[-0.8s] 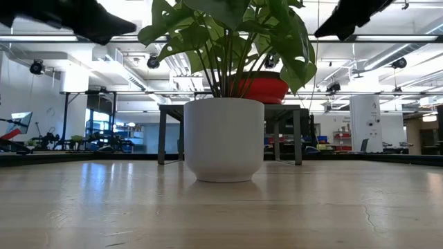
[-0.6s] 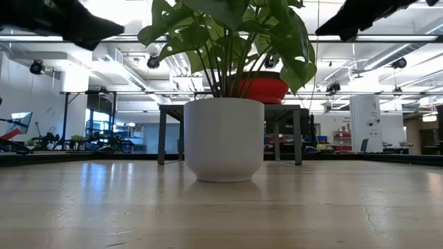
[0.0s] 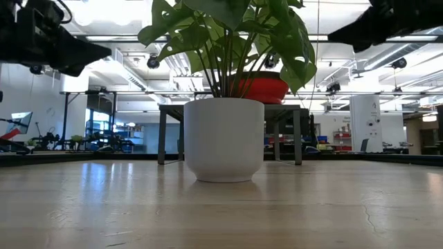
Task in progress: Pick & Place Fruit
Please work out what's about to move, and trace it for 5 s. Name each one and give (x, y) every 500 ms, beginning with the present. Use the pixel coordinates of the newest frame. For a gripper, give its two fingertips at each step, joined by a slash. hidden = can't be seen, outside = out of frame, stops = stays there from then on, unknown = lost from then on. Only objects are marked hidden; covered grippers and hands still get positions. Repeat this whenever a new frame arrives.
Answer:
robot's left gripper: (113, 45)/(113, 45) (111, 52)/(110, 52) stops
robot's right gripper: (327, 38)/(327, 38) (344, 43)/(344, 43) (342, 69)/(342, 69) (343, 80)/(343, 80) stops

